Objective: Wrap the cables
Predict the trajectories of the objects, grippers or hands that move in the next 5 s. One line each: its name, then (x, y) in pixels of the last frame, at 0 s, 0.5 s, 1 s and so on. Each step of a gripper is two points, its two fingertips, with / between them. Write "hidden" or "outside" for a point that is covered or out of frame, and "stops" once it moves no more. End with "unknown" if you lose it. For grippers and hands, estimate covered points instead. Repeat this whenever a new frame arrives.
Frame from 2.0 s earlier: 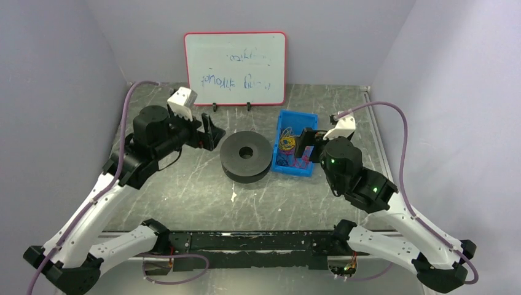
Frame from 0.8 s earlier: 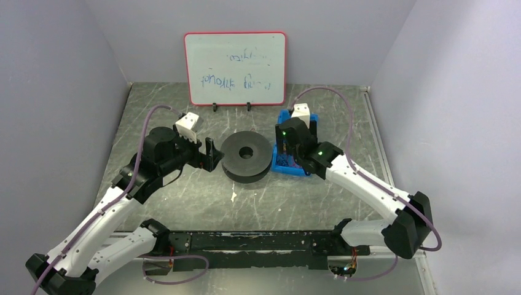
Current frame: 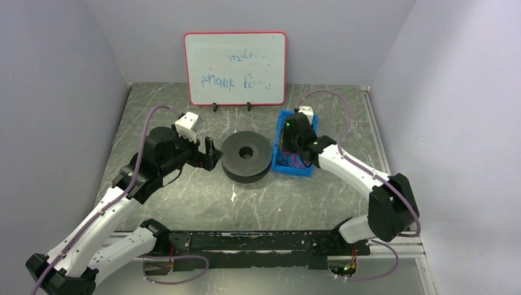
red cable: (297, 160) (297, 160) (297, 160) (297, 158) (298, 155) (311, 131) (313, 112) (304, 117) (291, 163) (288, 193) (287, 196)
robot's right gripper: (286, 143)/(298, 144) (280, 149)/(289, 149) (283, 150)/(285, 150) (288, 144)/(288, 144) (297, 128)/(297, 128) (314, 92)/(314, 92) (324, 72)/(324, 72) (313, 84)/(313, 84) (294, 133)/(294, 133) (290, 170)/(299, 168) (284, 155)/(295, 155)

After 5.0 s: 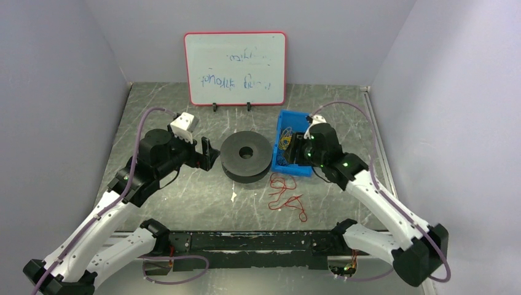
red cable: (287, 196) (287, 196) (287, 196) (287, 196) (287, 196) (287, 196) (287, 196) (287, 196) (281, 189) (272, 177) (265, 165)
blue plastic bin: (296, 143) (296, 143) (295, 141) (303, 132) (307, 128) stops
yellow cable: (290, 142) hidden hidden hidden hidden hidden (302, 125) stops
robot's left gripper: (198, 143)/(219, 152) (197, 143)/(219, 152) (197, 143)/(219, 152) (197, 143)/(218, 152) (196, 142)/(218, 151) (198, 143)/(220, 152) (204, 148)/(225, 156) (204, 147)/(225, 155) (203, 150)/(224, 158) (207, 156)/(226, 163) (219, 161)/(234, 168)
robot's right gripper: (283, 154)/(294, 154) (272, 146)/(284, 147) (275, 142)/(278, 142) (284, 132)/(286, 132) (290, 125)/(292, 125) (289, 118)/(299, 118) (286, 145)/(297, 144) (279, 180)/(289, 178) (278, 185)/(278, 185) (277, 158)/(277, 158) (272, 144)/(272, 144)

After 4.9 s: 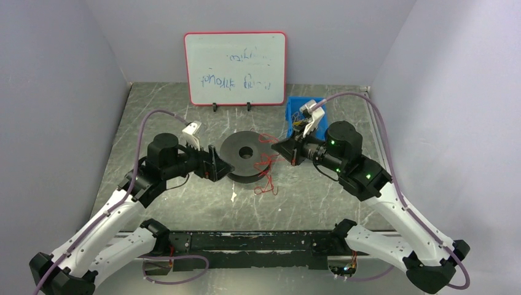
red cable: (266, 165) (255, 163) (255, 168) (254, 167) (256, 171) (255, 169) (253, 167) (254, 169) (260, 176) (263, 185) (263, 192)
robot's left gripper: (218, 160)/(234, 167) (227, 164)/(239, 171) (233, 167)/(243, 173) (237, 168)/(244, 175) (241, 173)/(243, 181) (244, 174)/(246, 182) (248, 173)/(247, 183) (247, 178)/(246, 182) (245, 182)/(245, 183) (245, 186)/(245, 187) (246, 189)/(246, 189)
robot's right gripper: (273, 145)/(273, 145) (265, 141)/(265, 141) (263, 144)/(263, 144) (265, 145)/(265, 145) (266, 146)/(266, 146) (264, 148)/(264, 148) (262, 147)/(262, 147) (265, 147)/(265, 147) (278, 154)/(278, 154) (277, 168)/(286, 160) (256, 177)/(261, 165)

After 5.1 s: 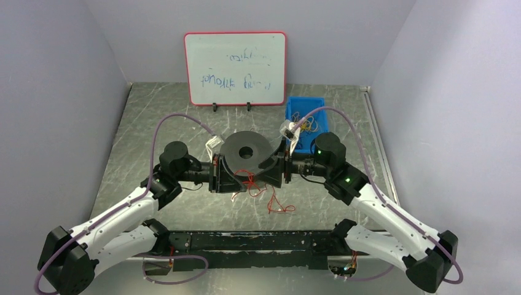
red cable: (263, 193) (263, 194) (263, 194) (263, 195) (263, 195) (261, 196) (260, 196) (257, 197) (255, 198) stops
robot's left gripper: (246, 189)/(246, 189) (246, 190)/(246, 190) (240, 175)/(244, 185) (239, 173)/(242, 182) (242, 182)/(242, 183) (237, 184)/(237, 184) (235, 181)/(235, 181) (230, 183)/(230, 183) (230, 184)/(230, 184) (230, 186)/(230, 186) (229, 190)/(229, 190)
robot's right gripper: (254, 177)/(258, 167) (244, 179)/(245, 176) (245, 178)/(245, 178) (246, 182)/(246, 182) (247, 183)/(247, 181) (255, 182)/(257, 167) (253, 187)/(255, 168) (243, 180)/(247, 162) (236, 187)/(239, 168) (228, 184)/(231, 170) (225, 176)/(225, 176)

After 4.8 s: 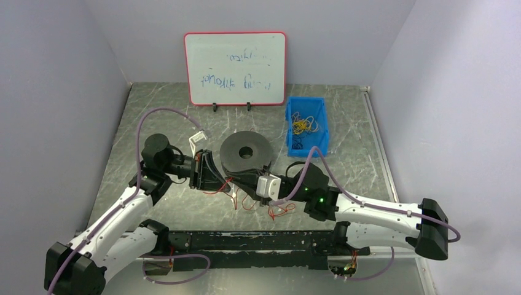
red cable: (252, 197) (252, 193) (257, 188) (263, 189) (265, 193) (270, 190) (275, 188) (280, 187) (283, 187) (286, 188) (288, 190)
robot's left gripper: (230, 189)/(230, 189) (235, 190)/(235, 190) (233, 173)/(236, 182) (217, 151)/(226, 167) (220, 154)/(231, 170) (220, 151)/(237, 166) (231, 160)/(250, 175) (244, 163)/(262, 177) (249, 158)/(266, 172) (254, 157)/(267, 168) (257, 158)/(263, 164)
robot's right gripper: (225, 177)/(225, 175) (227, 169)/(227, 169) (247, 151)/(247, 151) (263, 155)/(263, 155) (270, 163)/(270, 163) (291, 159)/(291, 159) (302, 156)/(302, 156) (312, 157)/(312, 157) (316, 159)/(316, 159) (318, 161)/(318, 161) (319, 163)/(319, 163)

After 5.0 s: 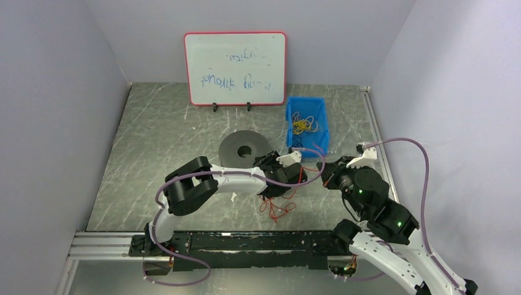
red cable: (288, 190) (288, 190) (287, 188) (281, 188) (273, 189) (265, 189) (261, 190) (260, 191) stops
dark grey spool: (245, 156) (241, 152) (242, 152) (238, 157) (237, 163) (237, 170) (238, 175) stops
robot's left gripper: (257, 158)/(263, 164) (254, 155)/(257, 158) (245, 143)/(245, 144) (234, 145)/(234, 145) (225, 150)/(226, 150) (228, 157)/(228, 157) (229, 161)/(229, 162) (231, 160)/(233, 162) (231, 160)/(238, 164) stops
robot's right gripper: (319, 163)/(319, 163) (320, 162)/(320, 162) (321, 159)/(321, 159) (308, 151)/(308, 151) (285, 147)/(285, 147) (265, 150)/(265, 150) (263, 157)/(263, 157) (256, 158)/(256, 158) (257, 161)/(257, 161) (253, 165)/(253, 165) (249, 168)/(249, 168)

